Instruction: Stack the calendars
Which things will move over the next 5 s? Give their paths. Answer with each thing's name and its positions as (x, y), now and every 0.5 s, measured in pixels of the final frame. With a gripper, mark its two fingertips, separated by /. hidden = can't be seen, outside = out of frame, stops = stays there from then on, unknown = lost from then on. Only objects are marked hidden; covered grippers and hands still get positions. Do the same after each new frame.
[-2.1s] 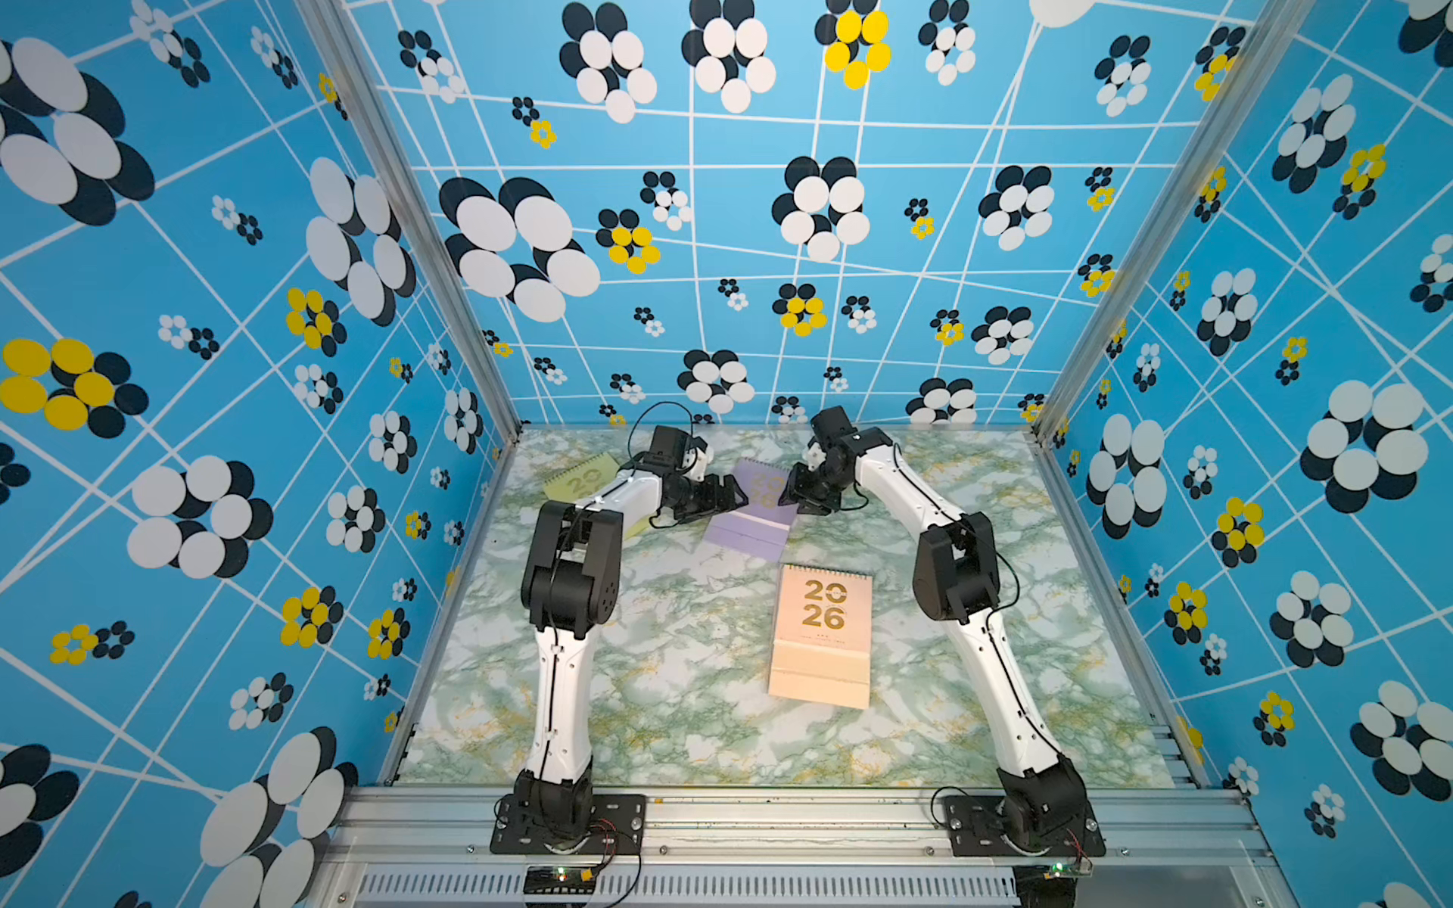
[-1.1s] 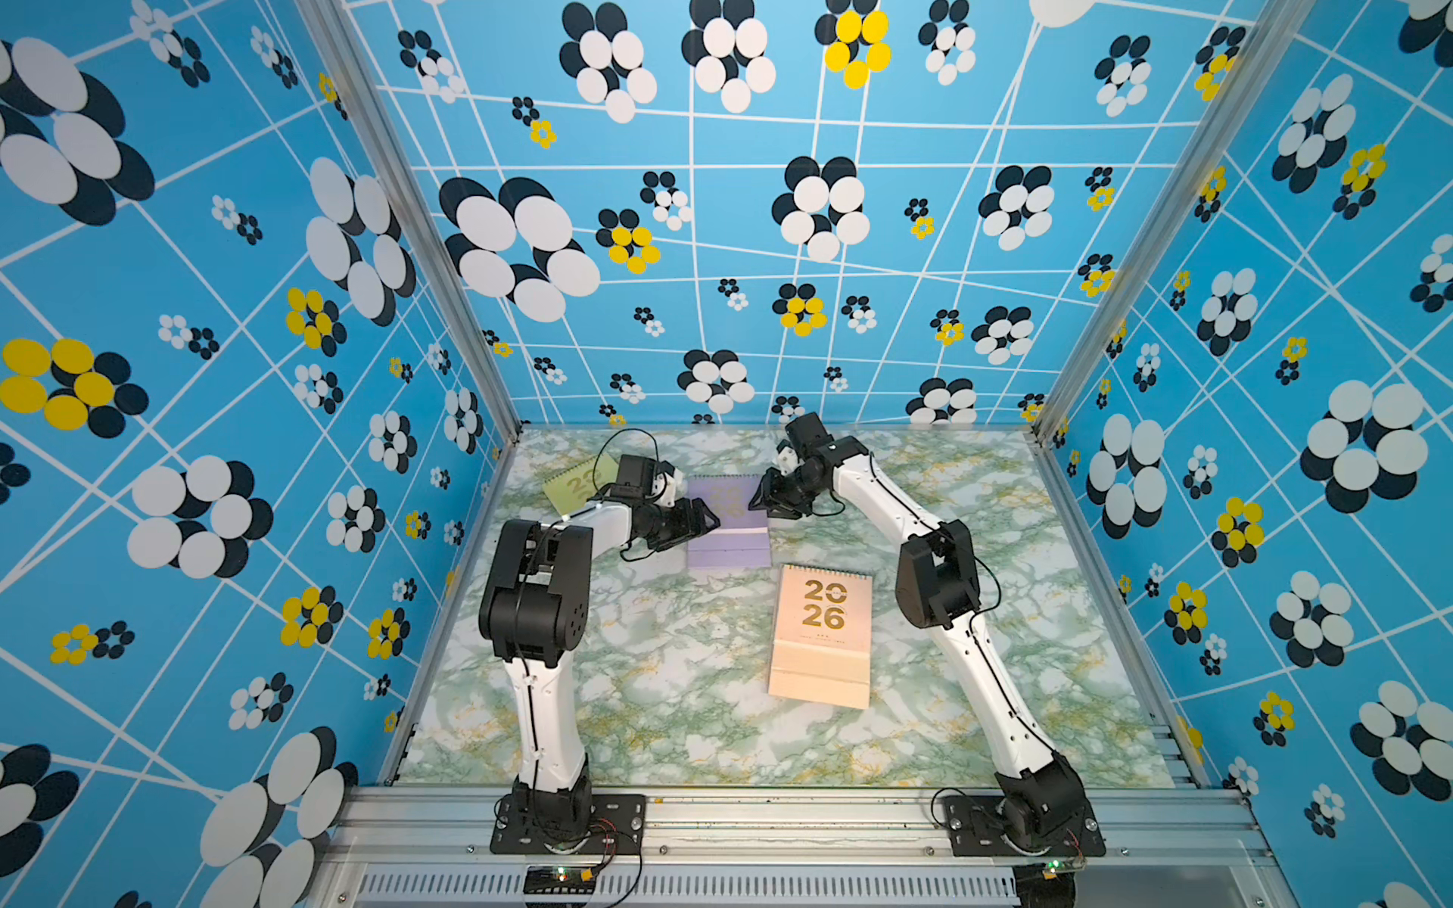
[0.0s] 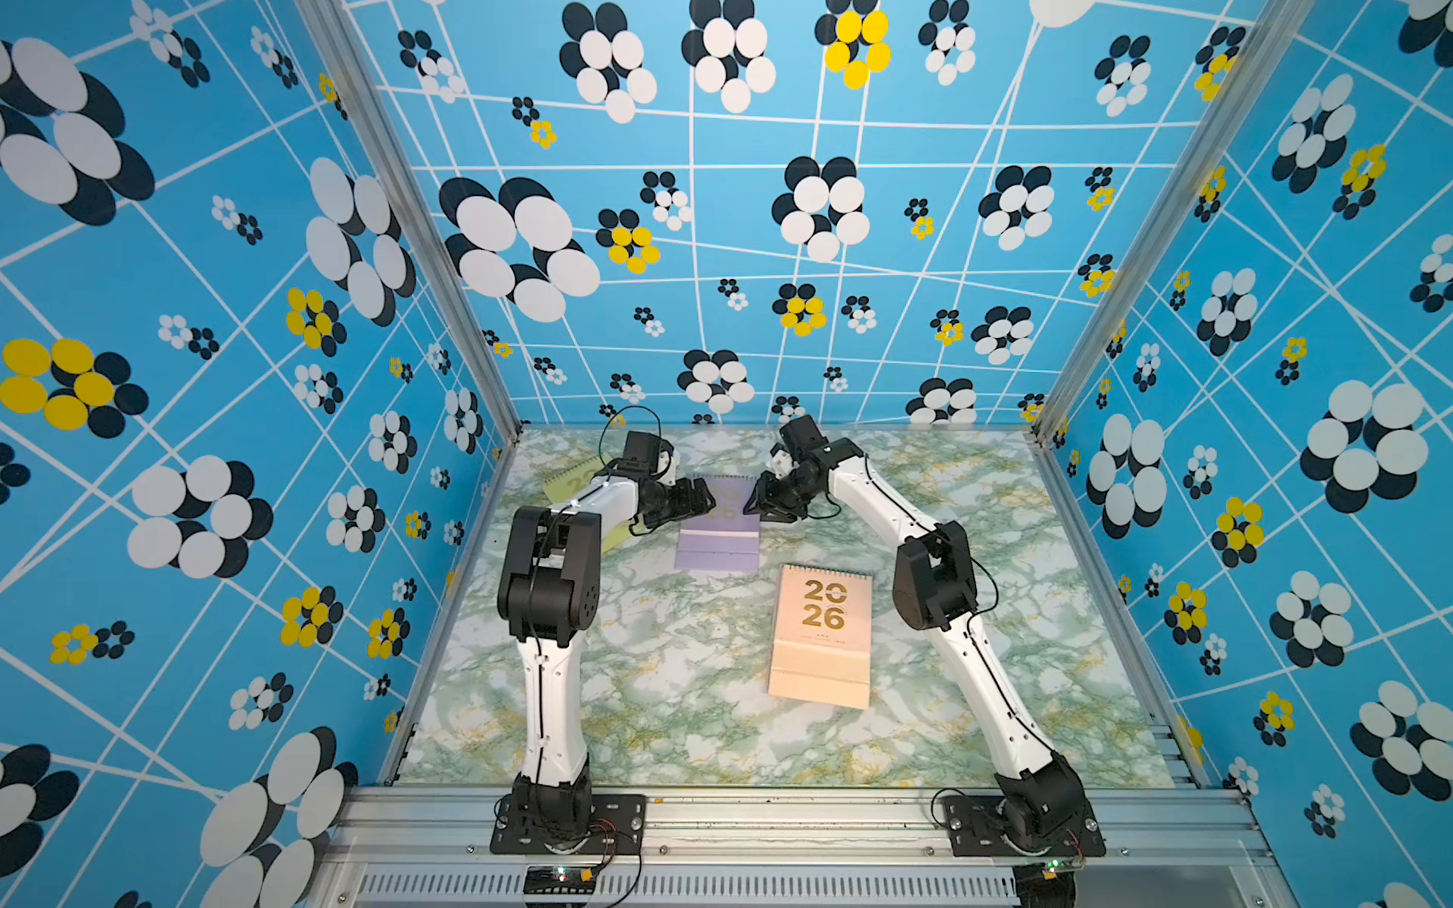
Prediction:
purple 2026 calendar: (720, 522) (720, 524) (725, 520) (717, 518) (713, 515) (711, 486) (720, 475) (725, 466) (746, 483) (783, 521) (819, 558)
robot's left gripper: (677, 515)/(714, 504) (684, 515)/(711, 506) (684, 515)/(702, 507) (697, 504)/(707, 500) (698, 503)/(701, 502) (693, 473)/(696, 471) (703, 461)/(705, 459) (709, 457)/(711, 456) (706, 452)/(707, 450) (712, 466)/(724, 457) (712, 479)/(741, 475)
robot's right gripper: (745, 512)/(760, 518) (744, 513)/(759, 519) (744, 513)/(758, 519) (734, 517)/(749, 523) (732, 520)/(745, 526) (761, 500)/(777, 506) (765, 473)/(777, 479) (750, 466)/(759, 472) (744, 454)/(746, 457) (785, 462)/(788, 463) (839, 541)/(842, 544)

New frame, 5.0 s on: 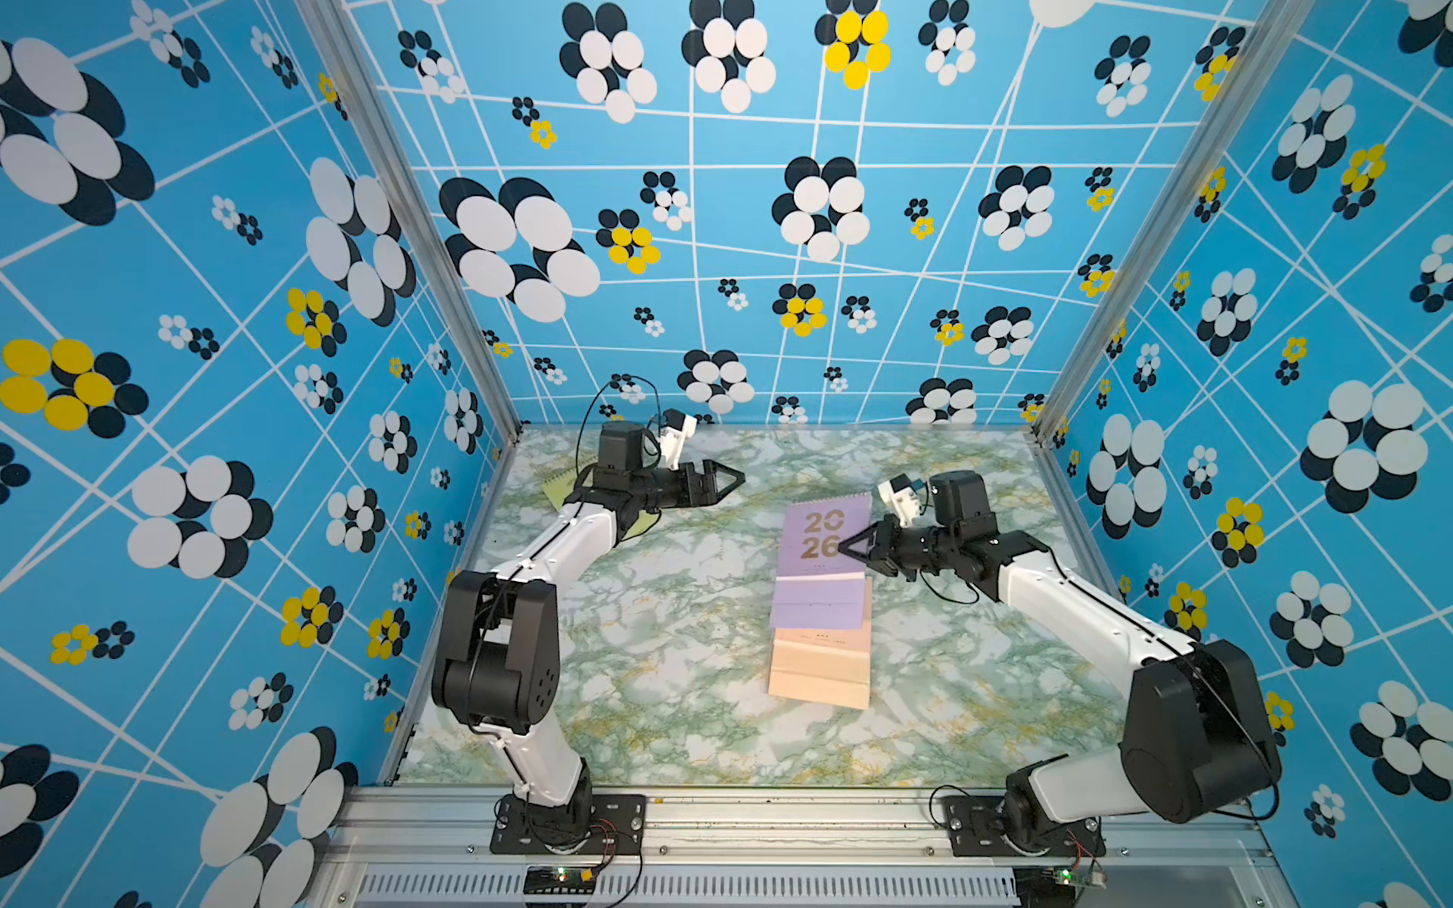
purple 2026 calendar: (822, 561) (826, 608) (826, 616) (824, 622) stops
robot's left gripper: (714, 481)/(743, 477) (733, 491)/(765, 492) (739, 499)/(771, 501) (746, 503)/(776, 506) (774, 516)/(799, 521) (800, 548)/(823, 555) (807, 566)/(833, 576) (813, 577)/(839, 586) (813, 583)/(839, 590) stops
robot's right gripper: (840, 547)/(843, 550) (847, 593)/(850, 596) (846, 603)/(849, 605) (844, 608)/(847, 611) (845, 611)/(848, 613) (846, 612)/(849, 615) (846, 613)/(850, 616) (847, 614)/(850, 616) (851, 618)/(859, 624) stops

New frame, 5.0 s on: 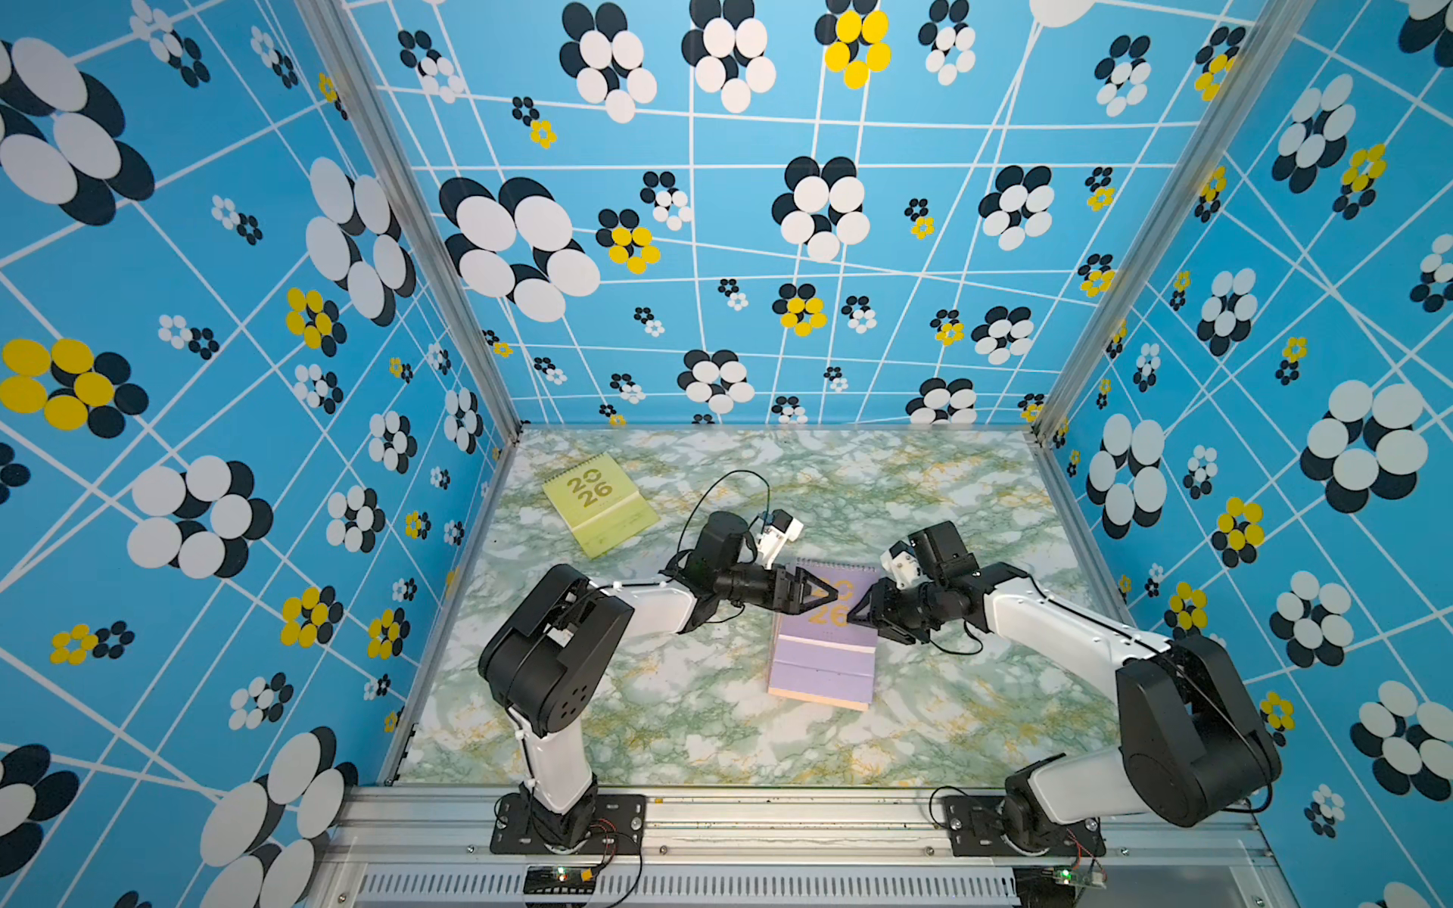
robot's left gripper: (811, 590)/(836, 596) (810, 594)/(834, 599) (788, 566)/(821, 577) (757, 565)/(798, 571) (752, 563)/(793, 568) (751, 563)/(792, 568) (751, 565)/(791, 569) (743, 562)/(783, 564) (739, 560)/(779, 561) (716, 549)/(758, 547) (604, 491)/(652, 474)
robot's right gripper: (850, 619)/(867, 629) (863, 625)/(888, 636) (870, 618)/(900, 632) (857, 601)/(887, 613) (843, 593)/(875, 604) (841, 591)/(873, 601) (847, 596)/(880, 606) (844, 616)/(878, 625) (839, 619)/(873, 628) (842, 609)/(878, 618) (792, 482)/(825, 487)

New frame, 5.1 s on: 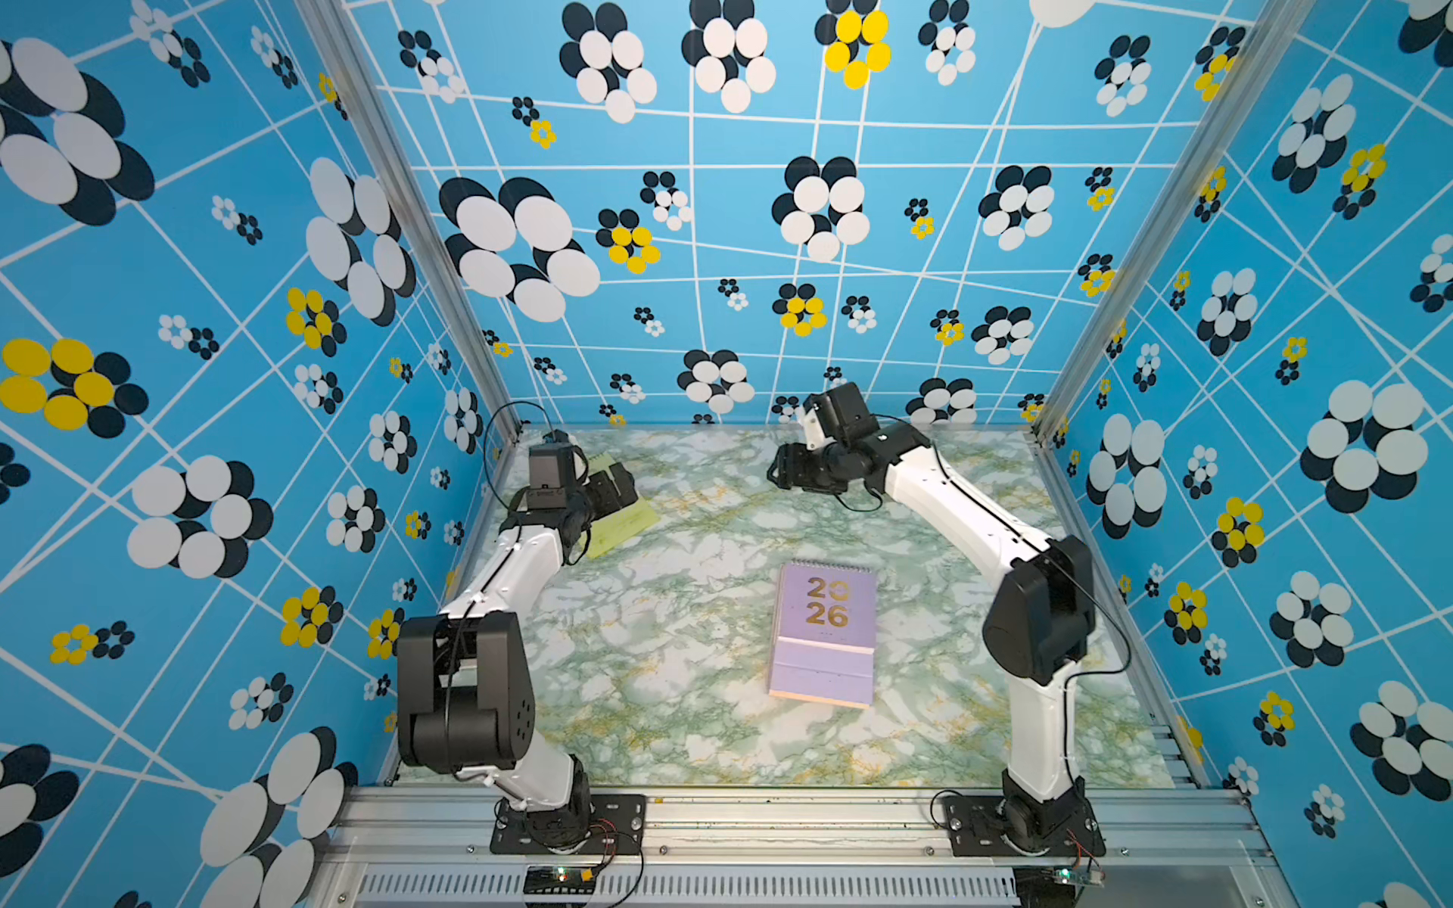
yellow-green 2026 calendar: (599, 504) (599, 504) (602, 504) (618, 501) (639, 500) (662, 502) (671, 504) (676, 504) (675, 506) (672, 524) (674, 540)
robot's left gripper: (584, 500)/(631, 479) (542, 514)/(582, 485) (546, 504)/(583, 477) (563, 495)/(599, 473) (600, 489)/(638, 478) (623, 489)/(662, 484) (636, 493)/(675, 490) (639, 495)/(678, 493) (642, 497)/(680, 495) (636, 527)/(675, 521) (638, 546)/(677, 538)
robot's right gripper: (769, 475)/(801, 479) (693, 494)/(722, 495) (677, 513)/(705, 514) (675, 513)/(703, 514) (684, 514)/(711, 516) (702, 517)/(729, 521) (701, 515)/(729, 520) (698, 519)/(725, 525) (689, 527)/(716, 531) (687, 536)/(713, 540) (694, 554)/(722, 558)

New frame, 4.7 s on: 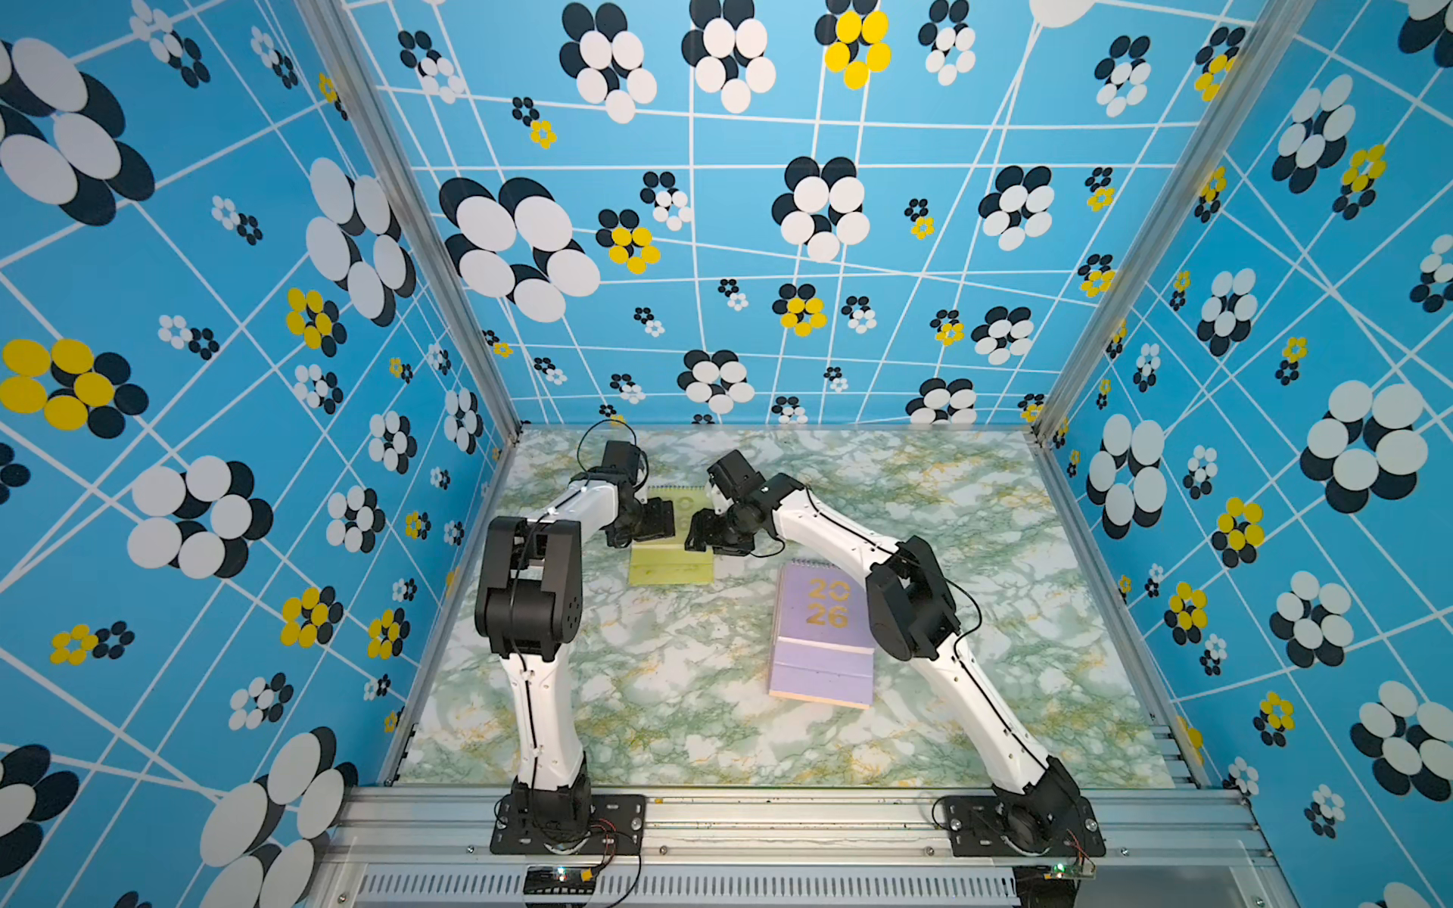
yellow-green 2026 calendar: (672, 536) (675, 542) (677, 547) (678, 546) (687, 541) (695, 530) (690, 526) (690, 519) (713, 492) (734, 474) (741, 474)
robot's left gripper: (636, 537)/(675, 530) (631, 533)/(671, 525) (637, 537)/(675, 528) (646, 534)/(681, 524) (653, 534)/(679, 523) (663, 510)/(682, 502) (672, 509)/(683, 504) (677, 513)/(681, 511) (697, 478)/(700, 477) (715, 466)/(716, 465) (727, 469)/(729, 468)
robot's right gripper: (686, 546)/(712, 550) (703, 534)/(730, 539) (700, 517)/(727, 522) (697, 532)/(723, 536) (702, 529)/(727, 535) (706, 525)/(730, 531) (701, 521)/(724, 527) (697, 522)/(719, 528) (745, 481)/(767, 487) (775, 480)/(790, 485) (754, 473)/(760, 475)

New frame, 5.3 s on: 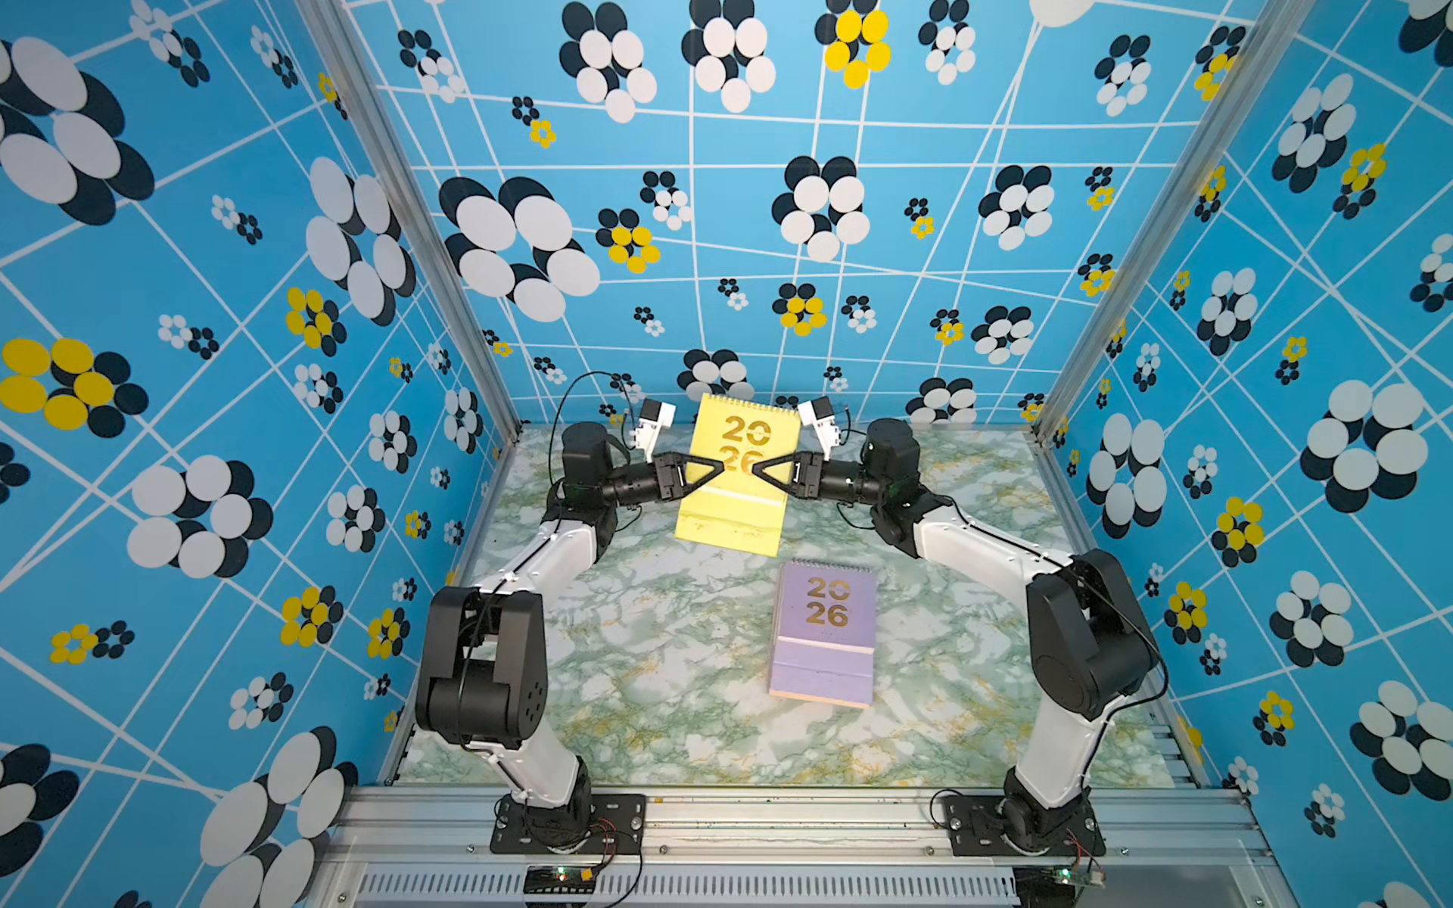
yellow-green 2026 calendar: (738, 474) (820, 518) (829, 606) (826, 617) (826, 617) (826, 617) (828, 619) (831, 621) stops
robot's left gripper: (720, 470)/(724, 468) (706, 468)/(735, 471) (719, 476)/(755, 486) (739, 496)/(772, 508) (766, 512)/(799, 527) (804, 559)/(834, 577) (814, 583)/(845, 601) stops
robot's right gripper: (753, 469)/(754, 470) (832, 506)/(834, 508) (840, 593)/(843, 596) (839, 604)/(842, 606) (838, 606)/(841, 608) (840, 608)/(843, 610) (841, 608)/(844, 610) (845, 612)/(854, 618) (851, 612)/(865, 619) (852, 611)/(872, 618) (870, 626)/(898, 634)

